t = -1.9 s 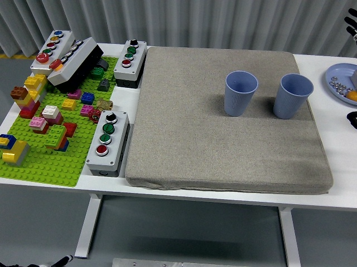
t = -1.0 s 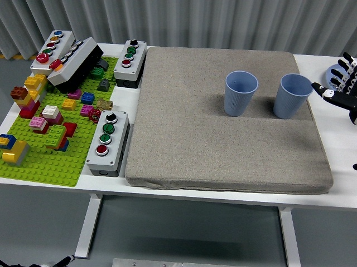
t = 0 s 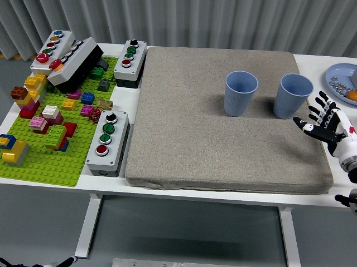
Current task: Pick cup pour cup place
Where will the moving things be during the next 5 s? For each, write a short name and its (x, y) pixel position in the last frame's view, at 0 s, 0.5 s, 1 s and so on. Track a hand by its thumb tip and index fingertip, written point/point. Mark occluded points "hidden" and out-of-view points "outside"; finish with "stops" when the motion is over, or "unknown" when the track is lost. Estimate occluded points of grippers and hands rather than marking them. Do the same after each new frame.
right robot hand: (294, 118)/(320, 92) (292, 115)/(317, 90) (290, 112)/(315, 89) (290, 109)/(312, 86) (287, 106)/(309, 85) (283, 104)/(306, 84) (282, 101)/(304, 82) (283, 100)/(305, 82) (283, 98)/(305, 81) (280, 98)/(303, 82) (279, 97)/(302, 82)
left robot hand: (76, 258)/(73, 266) (76, 257)/(73, 266) (76, 257)/(74, 266) (76, 255)/(76, 266) (76, 253)/(77, 266) (76, 253)/(77, 265) (76, 252)/(77, 264) (77, 251)/(77, 263) stops

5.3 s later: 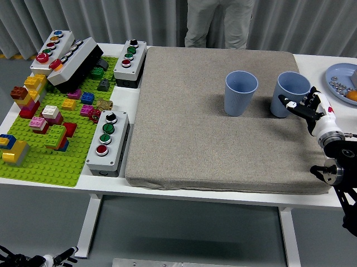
blue plastic cup: (289, 94) (284, 66) (268, 62) (267, 62) (264, 63) (265, 65) (266, 66) (267, 66) (268, 65) (269, 64) (269, 61)
right robot hand: (279, 96)/(302, 82) (272, 76)/(295, 53) (257, 77)/(278, 47) (256, 78)/(270, 43) (254, 81)/(262, 44) (256, 82)/(261, 45) (259, 83)/(262, 47) (261, 83)/(262, 47) (262, 82)/(262, 46) (264, 80)/(262, 44) (265, 79)/(263, 42)

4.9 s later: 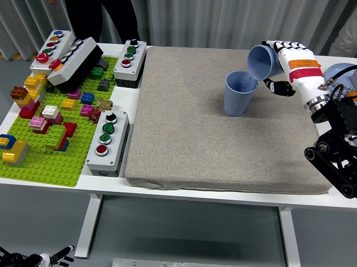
blue plastic cup: (268, 62) (271, 58) (269, 57) (268, 57) (268, 57) (271, 56) (279, 57) (291, 70) (291, 87) (292, 95) (292, 97)
right robot hand: (264, 80)/(262, 43) (268, 75)/(266, 38) (267, 75)/(264, 38) (267, 75)/(262, 37) (266, 75)/(261, 37) (265, 73)/(267, 35) (269, 69)/(284, 39) (283, 72)/(306, 58) (281, 88)/(306, 75) (281, 96)/(306, 81) (281, 100)/(306, 84)

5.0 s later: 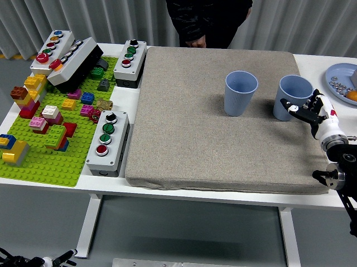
right robot hand: (281, 100)/(306, 84) (277, 103)/(301, 85) (277, 103)/(301, 84) (277, 104)/(301, 84) (276, 106)/(300, 84) (281, 108)/(305, 84) (290, 115)/(310, 87) (319, 58)/(348, 25) outside outside outside

